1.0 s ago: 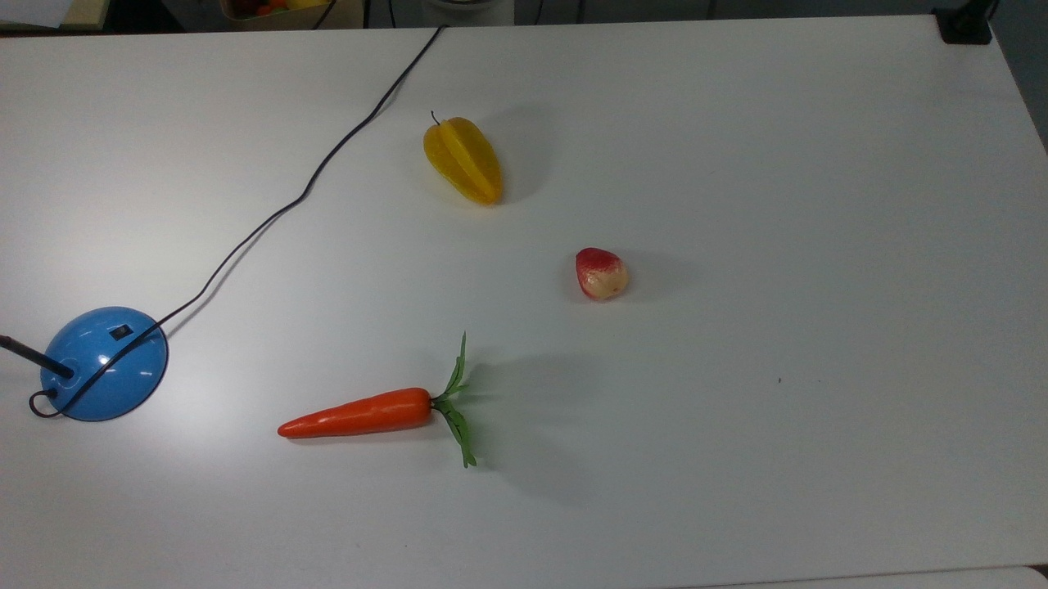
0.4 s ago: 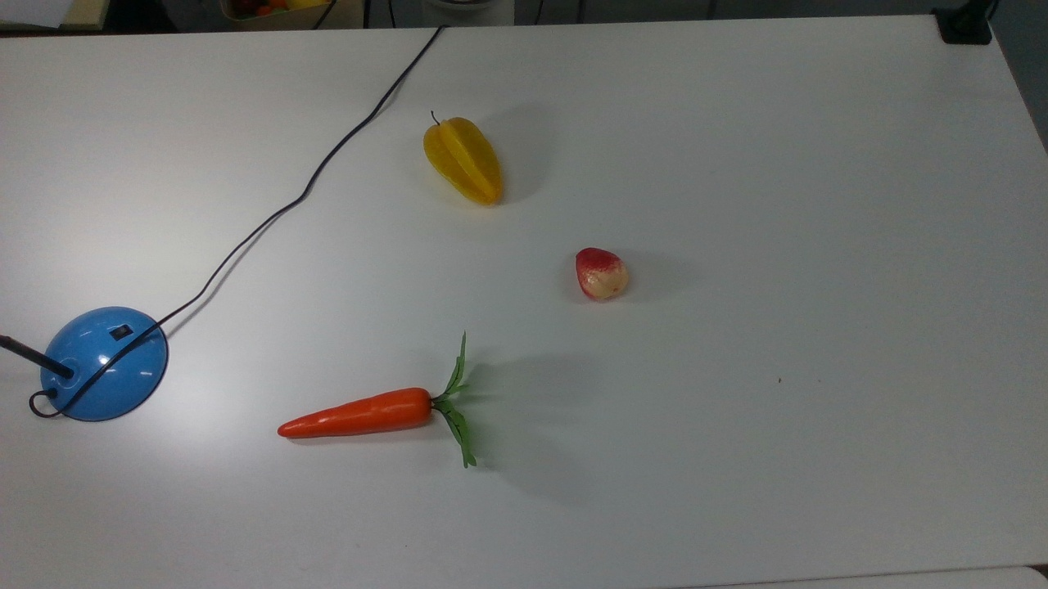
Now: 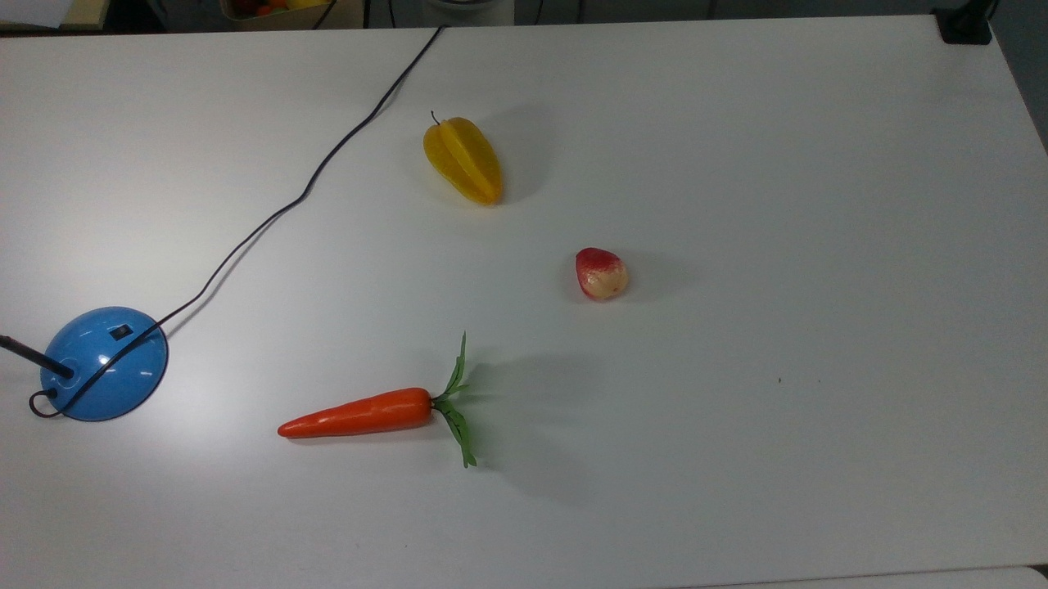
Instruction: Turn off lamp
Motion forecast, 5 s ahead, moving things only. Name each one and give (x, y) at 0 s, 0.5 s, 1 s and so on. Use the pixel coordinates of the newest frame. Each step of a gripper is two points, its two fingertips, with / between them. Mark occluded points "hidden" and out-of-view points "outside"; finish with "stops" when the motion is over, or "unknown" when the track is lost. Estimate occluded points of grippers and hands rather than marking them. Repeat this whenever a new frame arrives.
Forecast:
gripper: outside outside outside/(289, 7) (174, 6)/(231, 25) (200, 31)/(200, 31) (211, 89)/(212, 89) (215, 92)/(216, 92) (213, 108)/(214, 108) (161, 189)/(162, 190) (156, 243)/(157, 243) (117, 306)/(118, 307)

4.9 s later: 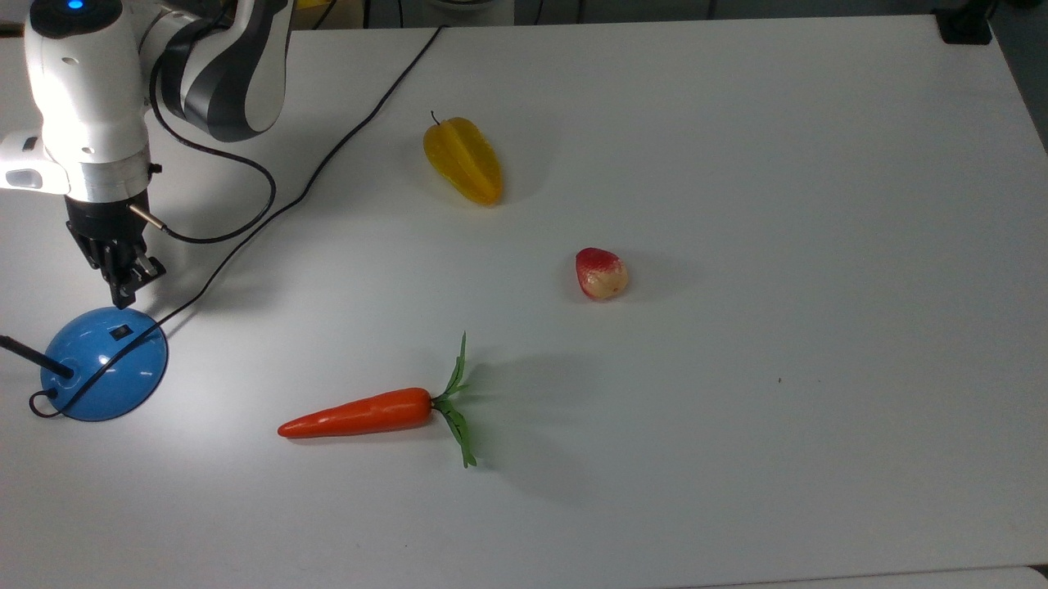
gripper: (124, 302)/(125, 303) (106, 311)/(106, 311) (108, 334)/(109, 334) (115, 341)/(116, 341) (116, 340)/(116, 340) (118, 337)/(119, 337) (130, 329)/(131, 329) (141, 323)/(141, 323) (158, 294)/(158, 294) (229, 157)/(239, 161) outside/(341, 1)

